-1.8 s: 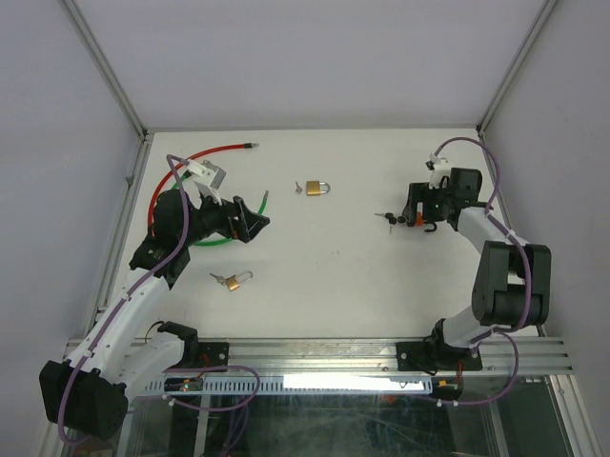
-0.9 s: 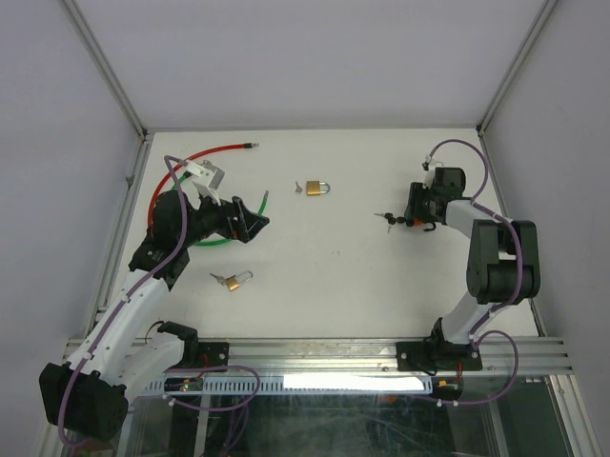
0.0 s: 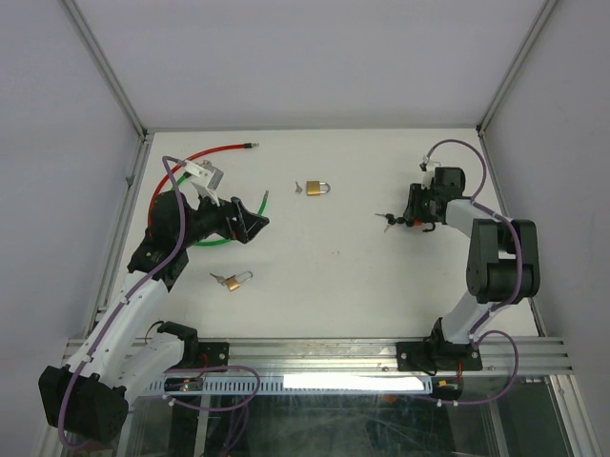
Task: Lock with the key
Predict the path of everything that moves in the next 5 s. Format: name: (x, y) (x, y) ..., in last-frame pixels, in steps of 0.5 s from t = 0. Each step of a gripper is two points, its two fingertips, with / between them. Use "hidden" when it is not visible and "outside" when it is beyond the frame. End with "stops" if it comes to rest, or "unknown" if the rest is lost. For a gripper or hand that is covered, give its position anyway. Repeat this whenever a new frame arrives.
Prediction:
orange padlock: (420, 222) (410, 222) (389, 220) (368, 229) (347, 239) (344, 241) stops
black-headed keys: (391, 220) (386, 223) (372, 223) (353, 234) (333, 246) (330, 248) (330, 249) (330, 249) (331, 249) (330, 250) hidden
robot's left gripper: (243, 208)/(268, 218) (243, 208)/(268, 218) (249, 212)/(271, 221) (293, 247)/(310, 268) (305, 234)/(328, 256) (317, 225)/(341, 245) (320, 223)/(344, 243) (321, 227)/(344, 248) (322, 228)/(344, 250) (327, 228)/(345, 246) (326, 232)/(344, 250)
robot's right gripper: (406, 215)/(418, 215) (397, 215)/(407, 215) (377, 214)/(386, 213) (344, 229)/(352, 227) (334, 235)/(341, 233) stops

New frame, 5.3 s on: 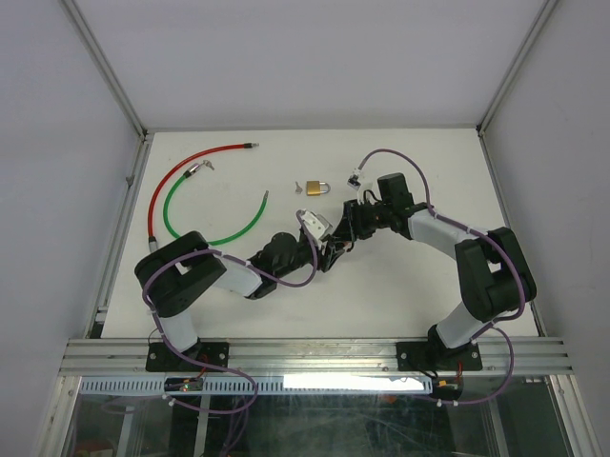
orange padlock: (341, 243) (340, 244) (331, 249) (326, 251) (325, 252) (326, 253) (325, 253) (325, 253) (327, 252) (330, 251) (333, 253)
black-headed keys: hidden hidden (315, 251) (309, 254) (305, 257) (303, 258) (302, 257) (302, 257) (305, 258) (310, 256) (312, 260)
robot's left gripper: (330, 236)/(343, 249) (332, 238)/(342, 248) (321, 246)/(330, 257) (317, 249)/(325, 261) (316, 248)/(321, 263) (316, 249)/(320, 265) (314, 244)/(318, 260) (315, 246)/(319, 262) (308, 233)/(318, 262) (291, 228)/(306, 258) (292, 242)/(306, 269)
robot's right gripper: (331, 239)/(338, 237) (331, 239)/(338, 236) (330, 242)/(341, 235) (342, 245)/(346, 225) (345, 259)/(341, 237) (339, 257)/(336, 245) (337, 261)/(334, 254) (336, 259)/(336, 258) (340, 251)/(340, 250) (344, 247)/(344, 247) (347, 250)/(347, 249)

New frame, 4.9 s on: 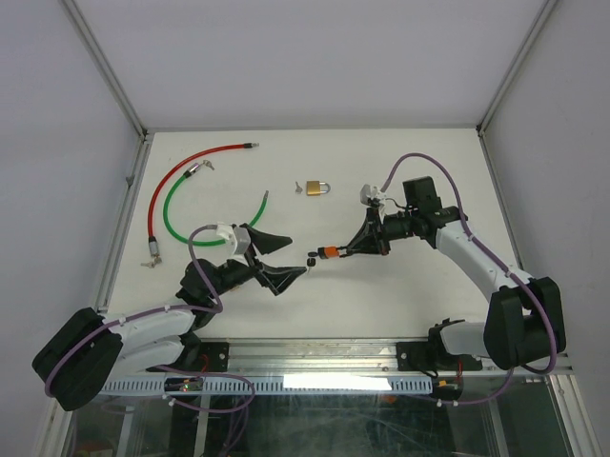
orange padlock: (333, 252) (334, 255) (335, 261) (334, 263) (333, 265) (333, 267) (334, 267) (334, 269) (334, 269) (331, 274) (326, 277)
black-headed keys: (312, 260) (314, 261) (315, 268) (315, 270) (315, 271) (316, 273) (316, 273) (317, 277) (317, 278) hidden hidden
robot's left gripper: (291, 239)/(306, 266) (296, 247)/(308, 275) (299, 250)/(311, 278) (303, 249)/(314, 280) (315, 245)/(322, 271) (328, 260)/(331, 274) (332, 262)/(335, 275) (335, 267)/(336, 274) (335, 268)/(336, 274) (332, 272)/(333, 278) (327, 274)/(329, 280)
robot's right gripper: (346, 249)/(346, 249) (348, 252)/(348, 251) (347, 257)/(347, 257) (347, 260)/(347, 259) (346, 262)/(345, 261) (345, 262)/(345, 262) (345, 263)/(345, 263) (344, 264)/(344, 264) (344, 265)/(344, 265) (339, 271)/(338, 270) (334, 275)/(334, 275)

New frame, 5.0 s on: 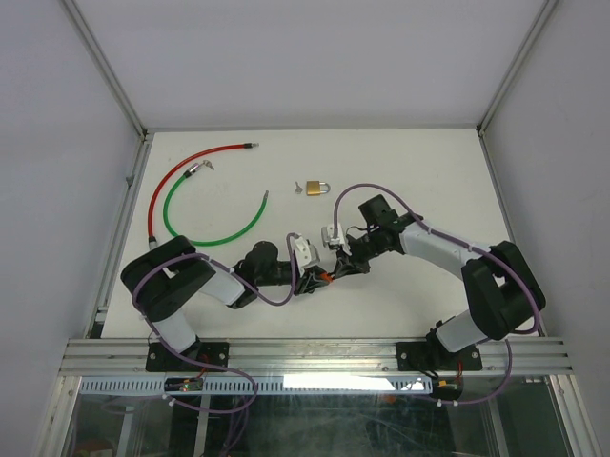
orange padlock: (326, 277) (323, 277) (320, 278) (317, 278) (315, 278) (313, 279) (317, 280) (323, 274) (329, 266) (331, 263) (332, 262)
black-headed keys: hidden hidden hidden hidden hidden (296, 286) (297, 286) (303, 280) (309, 271) (312, 267) (312, 265)
robot's left gripper: (327, 274)/(329, 280) (325, 274)/(327, 281) (321, 275)/(323, 282) (319, 275)/(321, 282) (317, 274)/(319, 281) (314, 273)/(317, 279) (309, 243)/(324, 268) (305, 241)/(323, 264) (300, 243)/(319, 263) (295, 243)/(314, 259) (293, 243)/(312, 258)
robot's right gripper: (334, 275)/(334, 275) (332, 276)/(331, 276) (325, 277)/(325, 276) (322, 277)/(322, 276) (320, 279)/(320, 279) (320, 280)/(320, 280) (325, 280)/(325, 279) (332, 271)/(332, 271) (339, 265)/(339, 265) stops

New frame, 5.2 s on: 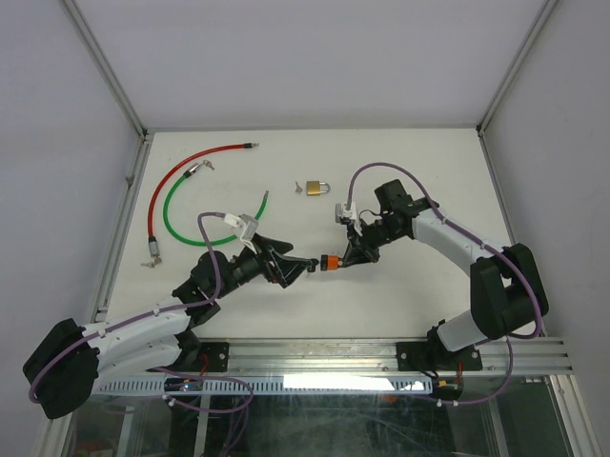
robot's left gripper: (292, 245)/(310, 260) (292, 250)/(309, 260) (297, 256)/(311, 259) (304, 261)/(316, 264) (311, 262)/(313, 263) (304, 258)/(305, 258) (300, 256)/(305, 258) (283, 252)/(305, 267) (298, 249)/(307, 265) (310, 253)/(314, 261) (314, 260)/(316, 265)

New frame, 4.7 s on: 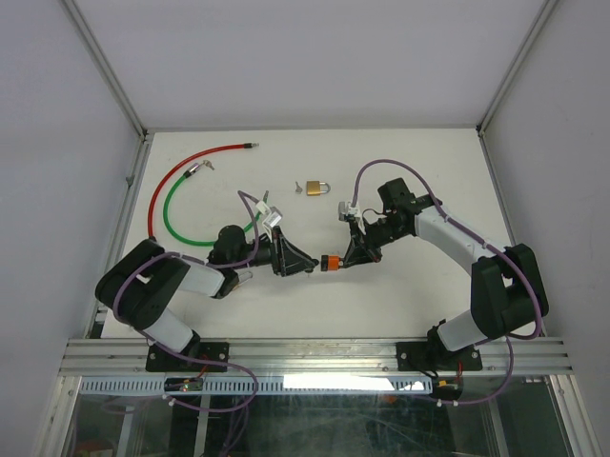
orange padlock: (333, 263) (333, 263) (334, 265) (332, 266) (330, 265) (330, 265) (334, 259) (339, 252) (355, 236) (380, 212) (389, 208)
black-headed keys: (312, 267) (312, 267) (312, 269) (311, 271) (308, 271) (306, 274) (302, 264) (297, 254) (314, 234) (347, 206) (359, 188)
robot's left gripper: (312, 259)/(315, 264) (314, 259)/(316, 264) (317, 260)/(318, 262) (314, 264)/(314, 265) (315, 261)/(315, 261) (313, 260)/(313, 261) (304, 260)/(305, 261) (297, 253)/(297, 253) (308, 233)/(308, 233) (349, 196)/(350, 196) (362, 177)/(362, 177)
robot's right gripper: (344, 264)/(344, 263) (344, 264)/(344, 263) (344, 265)/(344, 264) (342, 266)/(342, 265) (341, 263)/(341, 263) (339, 263)/(339, 263) (338, 261)/(338, 261) (344, 257)/(344, 257) (370, 228)/(371, 228) (392, 211)/(392, 211) (394, 215)/(394, 215)

